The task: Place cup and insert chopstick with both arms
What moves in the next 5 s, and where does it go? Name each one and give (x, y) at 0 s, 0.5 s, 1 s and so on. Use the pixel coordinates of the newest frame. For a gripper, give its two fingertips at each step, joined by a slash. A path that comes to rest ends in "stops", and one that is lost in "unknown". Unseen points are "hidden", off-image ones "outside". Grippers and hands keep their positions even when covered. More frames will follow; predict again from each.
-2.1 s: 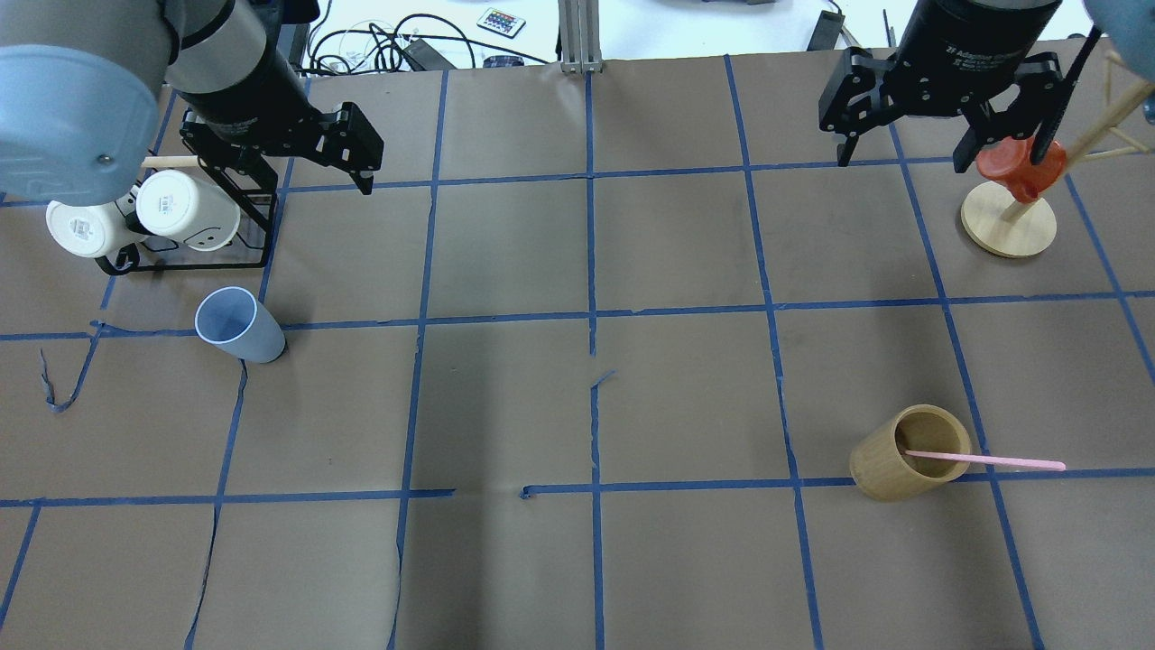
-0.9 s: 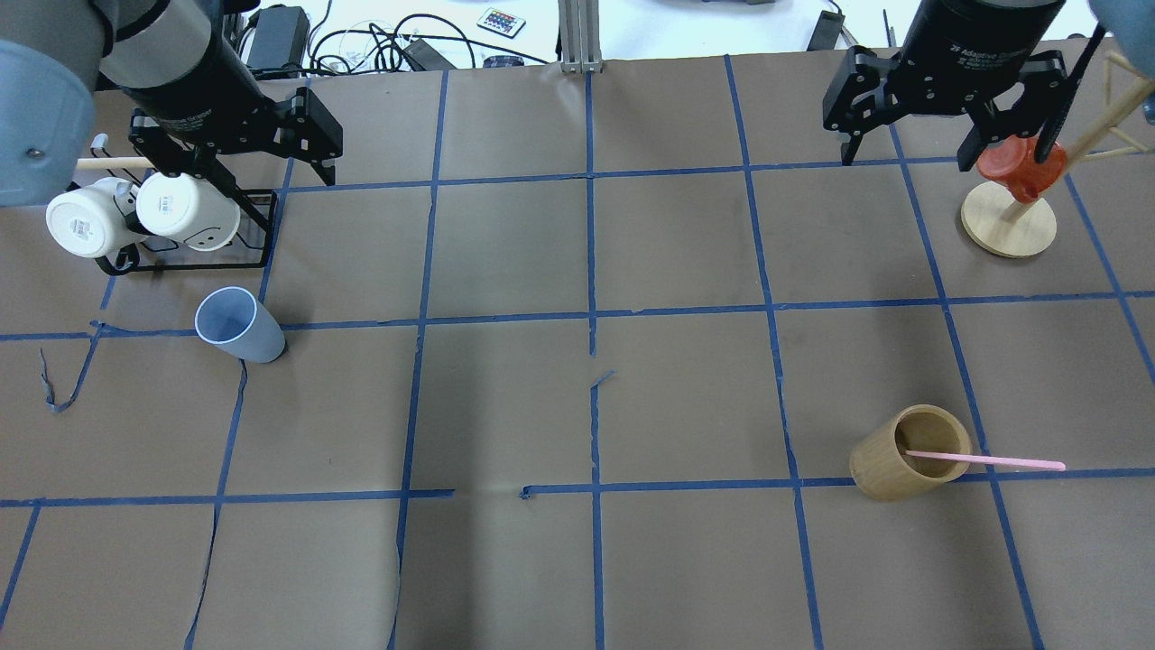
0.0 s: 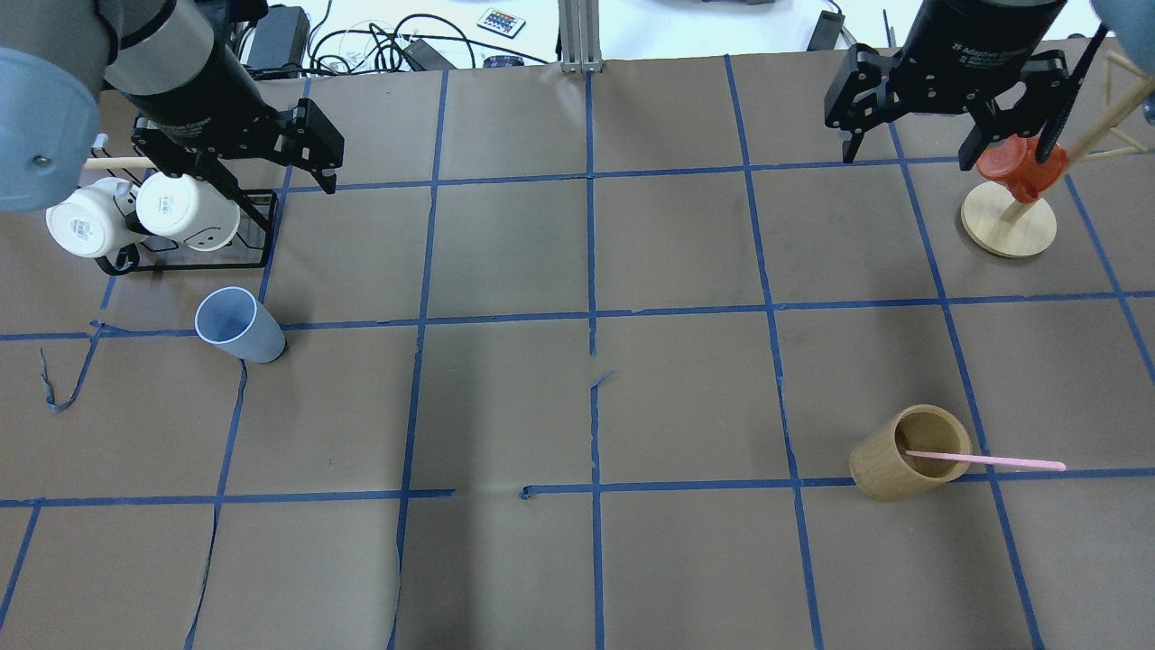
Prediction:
light blue cup: (240, 325) (240, 325) (240, 325) (240, 325) (240, 325) (240, 325) (240, 325) (260, 320) (346, 293) (481, 271) (565, 252)
pink chopstick: (982, 459) (982, 459) (982, 459) (982, 459) (982, 459) (982, 459) (982, 459) (980, 465) (978, 471) (974, 476) (970, 480)
robot's left gripper: (239, 192)/(328, 185) (240, 188)/(330, 180) (241, 191)/(330, 180) (183, 205)/(270, 205) (136, 282)/(209, 282) (172, 317)/(235, 315) (188, 329)/(230, 327) (221, 325)/(224, 325) (295, 299)/(299, 299) (447, 279)/(451, 278) (542, 254)/(546, 253)
robot's right gripper: (853, 154)/(960, 162) (853, 154)/(961, 162) (854, 155)/(962, 163) (876, 209)/(986, 212) (952, 352)/(1061, 334) (959, 463)/(1054, 436) (980, 503)/(1067, 468) (998, 509)/(1060, 484) (1005, 511)/(1048, 495) (1009, 507)/(1033, 498) (985, 496)/(1003, 491)

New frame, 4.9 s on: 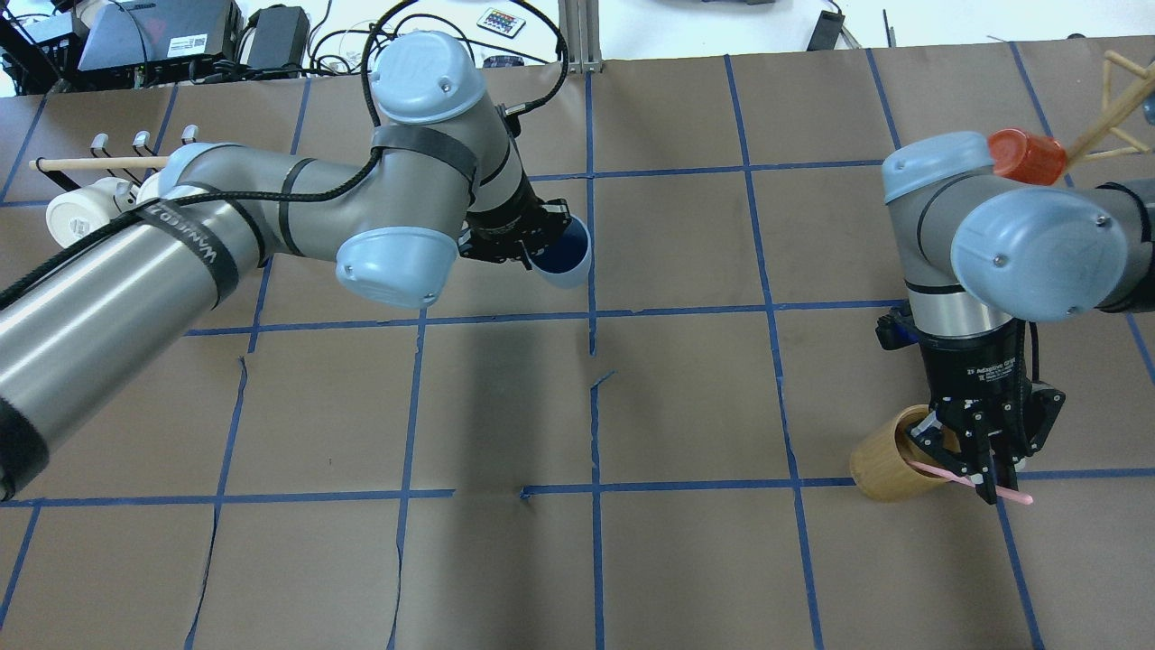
light blue cup: (561, 251) (574, 255) (587, 260) stops
pink chopstick: (969, 480) (971, 478) (973, 477) (973, 477) (973, 477) (968, 479) (965, 475) (964, 460) (969, 427) (939, 381) (852, 323)
tan wooden cup: (910, 453) (910, 453) (910, 453) (910, 453) (910, 453) (913, 452) (922, 448) (919, 441) (914, 432) stops
robot's left gripper: (526, 263)/(529, 262) (550, 258)/(553, 257) (557, 265)/(560, 265) (561, 272)/(565, 270) (532, 254)/(577, 242) (385, 173)/(459, 165) (284, 130)/(366, 129) (247, 145)/(336, 145) (264, 189)/(354, 185) (265, 197)/(355, 192) (262, 198)/(352, 194)
robot's right gripper: (988, 499)/(1009, 493) (992, 489)/(1011, 485) (1008, 485)/(1018, 483) (983, 491)/(1044, 474) (972, 506)/(1033, 490) (983, 518)/(1028, 507) (1003, 515)/(1012, 513) (1001, 501)/(1010, 499) (1005, 473)/(1015, 472) (990, 422)/(1002, 423) (793, 330)/(802, 334)

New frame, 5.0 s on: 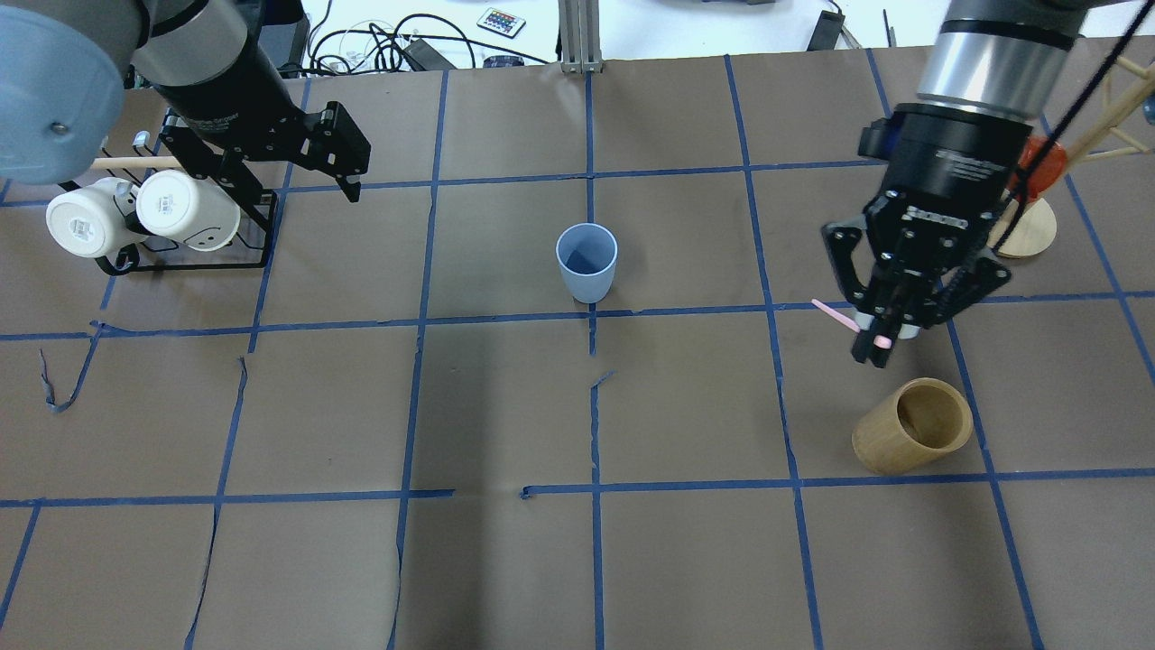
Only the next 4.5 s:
pink chopstick: (852, 323) (642, 205) (594, 196) (574, 205) (568, 232) (574, 266) (585, 271) stops
robot's right gripper: (793, 330)/(802, 334) (622, 220)/(629, 225) (549, 161)/(554, 168) (540, 184)/(544, 190) (534, 198)/(538, 205) (530, 180)/(549, 215) (602, 161)/(655, 225) (771, 184)/(862, 215) (819, 161)/(921, 175) (823, 142)/(925, 138)

